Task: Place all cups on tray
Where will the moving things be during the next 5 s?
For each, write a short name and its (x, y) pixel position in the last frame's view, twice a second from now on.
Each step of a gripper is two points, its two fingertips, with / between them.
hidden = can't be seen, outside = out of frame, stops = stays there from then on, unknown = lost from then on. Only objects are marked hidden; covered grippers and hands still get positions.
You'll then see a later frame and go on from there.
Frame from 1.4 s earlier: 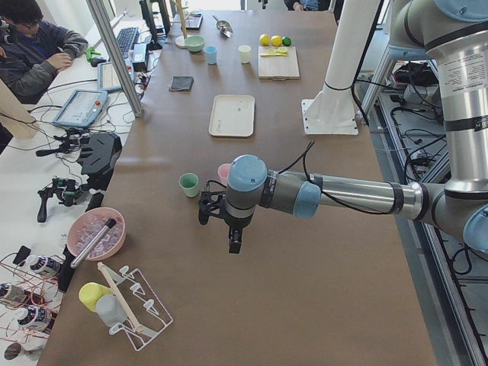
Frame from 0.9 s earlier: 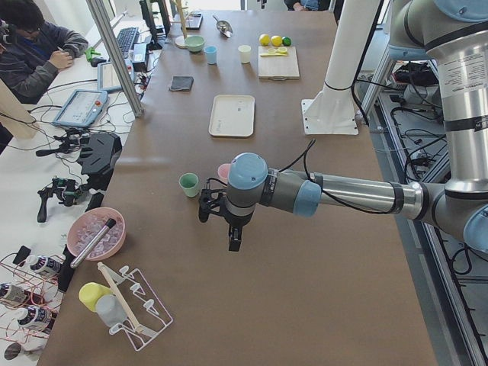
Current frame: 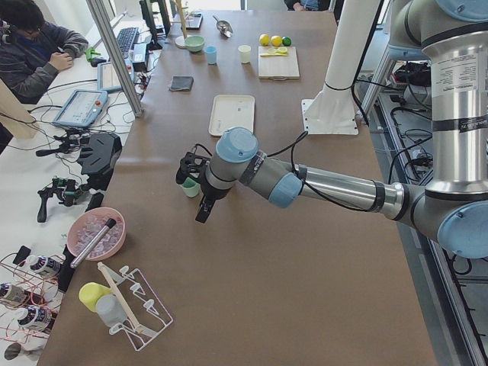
pink cup: hidden hidden hidden (227, 174) (230, 172) (232, 169) (234, 165) (237, 154) (240, 133) (243, 116) (244, 118)
robot's left gripper: (200, 219)/(210, 194) (190, 200)/(204, 178) (203, 178)/(213, 157) (223, 183)/(227, 163) (223, 190)/(227, 177) (232, 178)/(232, 177) (233, 177)/(233, 176) (231, 160)/(232, 160) (236, 129)/(236, 128) (242, 124)/(242, 124) (242, 127)/(243, 121)
robot's right gripper: outside outside (238, 3)/outside (235, 20)/(236, 13) (234, 23)/(236, 16) (234, 23)/(236, 16) (234, 23)/(236, 15) (234, 23)/(236, 15) (233, 23)/(235, 16) (227, 26)/(228, 19) (220, 28)/(221, 21)

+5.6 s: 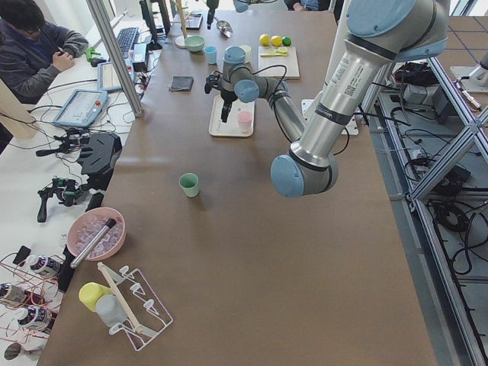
blue cup: (210, 55) hidden hidden hidden (206, 56) (215, 72) (222, 85) (224, 92) (226, 98) stops
robot's left gripper: (218, 124)/(224, 110) (208, 127)/(216, 113) (208, 128)/(215, 113) (207, 128)/(215, 114) (206, 129)/(214, 115) (190, 142)/(200, 128) (177, 156)/(189, 143) (174, 163)/(185, 150) (167, 175)/(180, 161) (169, 193)/(183, 179) (180, 200)/(192, 187)
robot's right gripper: (208, 31)/(210, 24) (211, 42)/(212, 36) (213, 51)/(214, 46) (213, 52)/(213, 50) (209, 53)/(209, 52) (218, 66)/(218, 66) (228, 88)/(228, 88) (225, 93)/(229, 90) (217, 67)/(225, 60) (218, 35)/(224, 29) (220, 25)/(224, 19)

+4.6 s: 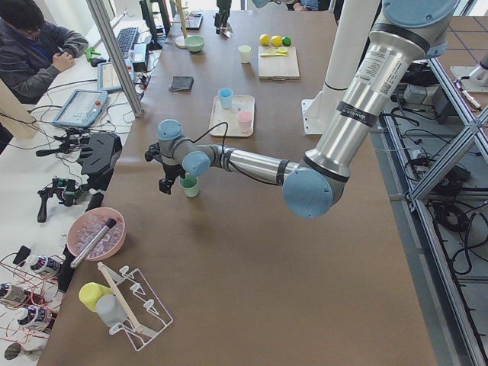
green cup: (189, 185) (192, 180) (194, 175) (204, 147) (212, 127) (216, 122) stops
robot's left gripper: (171, 195)/(185, 181) (181, 200)/(192, 189) (190, 184)/(191, 183) (197, 152)/(198, 151) (217, 126)/(217, 125) (216, 122)/(217, 121) (210, 115)/(215, 105) (199, 121)/(207, 107) (197, 124)/(206, 111) stops
robot's right gripper: (219, 32)/(224, 26) (220, 25)/(224, 19) (223, 25)/(226, 18) (226, 24)/(229, 16) (235, 22)/(236, 14) (237, 24)/(239, 17) (238, 30)/(240, 24) (242, 40)/(243, 33) (242, 50)/(242, 44) (242, 55)/(243, 50) (243, 54)/(243, 54)

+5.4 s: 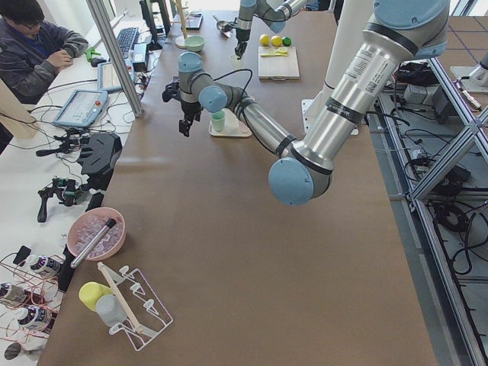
cream cup: (236, 63) (240, 80) (244, 91) (246, 96) stops
robot's left gripper: (187, 136)/(197, 122) (161, 167)/(176, 152) (156, 176)/(171, 161) (159, 183)/(174, 168) (158, 206)/(171, 185) (169, 248)/(179, 222) (193, 286)/(199, 258) (203, 273)/(204, 245) (209, 264)/(213, 237) (216, 273)/(219, 245) (214, 271)/(218, 244)
robot's right gripper: (239, 62)/(239, 62) (244, 80)/(244, 80) (247, 90)/(248, 90) (236, 84)/(242, 78) (222, 53)/(226, 46) (226, 16)/(227, 8) (240, 8)/(240, 1) (243, 7)/outside stops

